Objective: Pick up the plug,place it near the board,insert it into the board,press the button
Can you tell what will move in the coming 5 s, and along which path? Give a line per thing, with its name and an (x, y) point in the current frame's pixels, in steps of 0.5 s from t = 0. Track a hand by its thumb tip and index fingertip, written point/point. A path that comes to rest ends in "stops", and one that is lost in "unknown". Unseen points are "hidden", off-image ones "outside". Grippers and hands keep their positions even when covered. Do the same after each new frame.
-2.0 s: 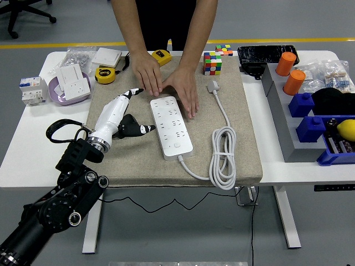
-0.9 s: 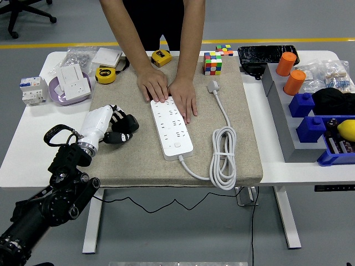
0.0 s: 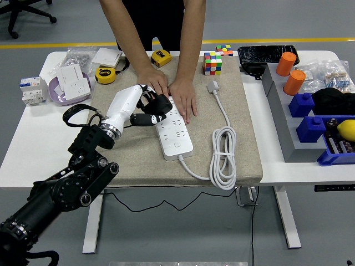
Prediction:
black power adapter plug: (159, 106) (164, 114) (159, 117) (153, 118) (152, 122) (153, 122) (153, 122) (151, 126) stops
white and black robot hand: (165, 117)/(156, 96) (170, 125)/(166, 104) (164, 127)/(158, 107) (158, 129)/(153, 110) (157, 132)/(152, 112) (158, 132)/(153, 112) (158, 132)/(153, 112) (156, 136)/(152, 115) (157, 135)/(152, 115) (157, 135)/(154, 113) (161, 135)/(159, 108)

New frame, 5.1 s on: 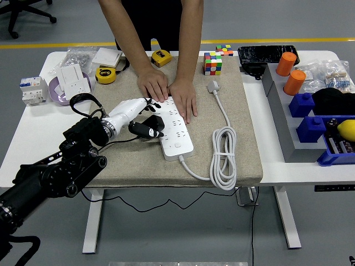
white and black robot hand: (163, 135)/(160, 107) (167, 82)/(153, 62) (135, 100)/(132, 94) (153, 129)/(143, 114) (173, 138)/(160, 117) (186, 142)/(173, 118) (191, 146)/(179, 119) (181, 139)/(167, 113) (181, 142)/(166, 115) (198, 147)/(188, 118) (212, 155)/(210, 124)

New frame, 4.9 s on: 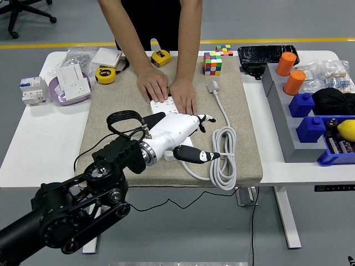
white and black robot hand: (220, 155)/(215, 121) (180, 155)/(191, 139) (172, 156)/(182, 142) (169, 157)/(178, 146) (168, 157)/(177, 145) (175, 155)/(182, 135) (193, 150)/(193, 107) (192, 158)/(196, 113) (178, 160)/(187, 139) (171, 159)/(180, 144) (169, 159)/(179, 145)

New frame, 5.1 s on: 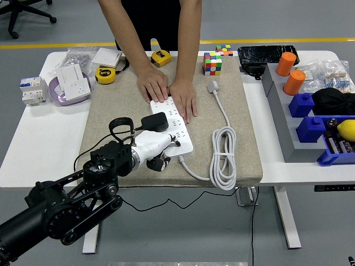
black power adapter plug: (155, 122) (155, 122) hidden (155, 122) (155, 122) (155, 122) (155, 122) (156, 122) (158, 122) (159, 121) (158, 115)
white and black robot hand: (169, 159)/(179, 145) (168, 158)/(178, 145) (174, 140)/(183, 131) (186, 111)/(185, 92) (176, 117)/(170, 90) (163, 131)/(158, 104) (158, 134)/(153, 112) (160, 133)/(154, 113) (164, 132)/(153, 114) (165, 130)/(152, 113) (166, 125)/(150, 108)

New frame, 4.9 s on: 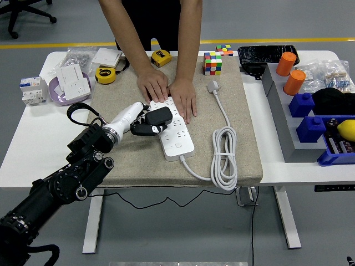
black power adapter plug: (159, 117) (148, 106) (135, 103) (129, 112) (129, 122) (129, 122) (129, 122) (128, 122) (127, 124) (129, 128) (128, 127)
white and black robot hand: (166, 127)/(151, 110) (157, 116)/(139, 101) (142, 113)/(127, 98) (135, 121)/(121, 108) (134, 127)/(123, 110) (131, 96)/(107, 60) (66, 51)/(62, 30) (4, 42)/(22, 33) outside outside (0, 100)/(14, 65)
human hand on the left: (166, 90)/(166, 99) (166, 90)/(167, 98) (166, 90)/(167, 98) (166, 90)/(166, 98) (143, 25)/(139, 33) outside outside outside outside outside outside
human hand on the right: (165, 93)/(185, 121) (165, 93)/(185, 121) (164, 93)/(185, 121) (164, 94)/(185, 121) (158, 97)/(186, 122) (149, 70)/(176, 100) outside outside (119, 120)/(131, 129) (122, 114)/(126, 120) (136, 61)/(148, 72)

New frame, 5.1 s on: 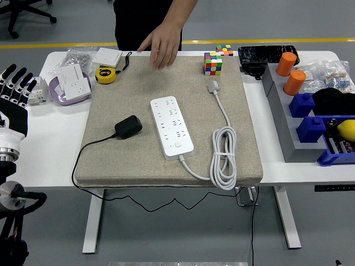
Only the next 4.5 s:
white and black robot hand: (0, 100)/(14, 65) (3, 99)/(25, 77) (16, 77)/(35, 81) (32, 82)/(46, 86) (43, 85)/(49, 85) (85, 95)/(68, 74) (135, 131)/(123, 86) (138, 141)/(133, 107) (128, 140)/(122, 112) (128, 140)/(124, 119)
human hand on the left: outside outside outside outside outside outside (145, 35)/(144, 41) (167, 92)/(167, 101) stops
human hand on the right: (139, 50)/(152, 62) outside outside outside outside outside (172, 37)/(187, 61) (165, 92)/(186, 124) stops

